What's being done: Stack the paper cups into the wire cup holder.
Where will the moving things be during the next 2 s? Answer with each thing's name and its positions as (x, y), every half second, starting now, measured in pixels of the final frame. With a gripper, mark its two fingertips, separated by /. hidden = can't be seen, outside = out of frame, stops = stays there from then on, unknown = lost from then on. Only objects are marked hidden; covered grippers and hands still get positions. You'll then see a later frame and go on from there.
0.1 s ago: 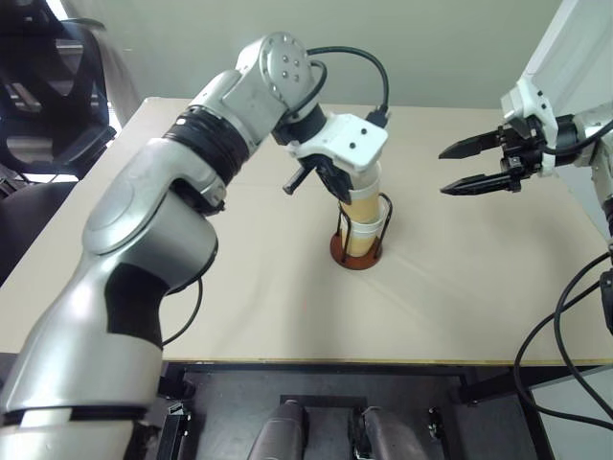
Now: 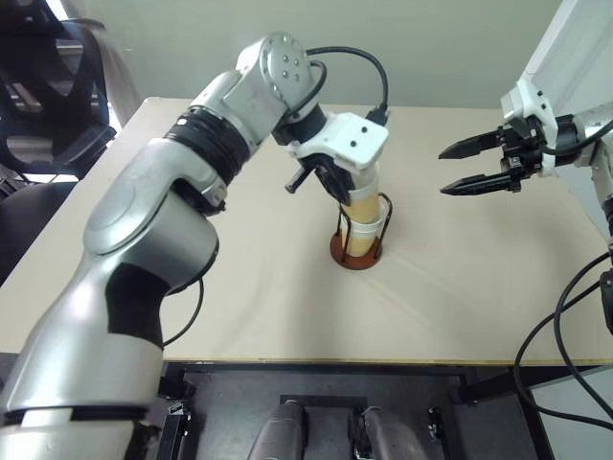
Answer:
tan and white paper cup: (361, 195) (352, 208) (352, 215) (348, 214) (339, 213)
left gripper: (349, 205)/(374, 175) (318, 170)/(318, 128) (249, 170)/(223, 133) (186, 195)/(148, 171) (173, 198)/(136, 175)
right gripper: (440, 191)/(438, 157) (434, 179)/(436, 147) (420, 179)/(423, 148) (409, 194)/(409, 163) (408, 202)/(407, 172)

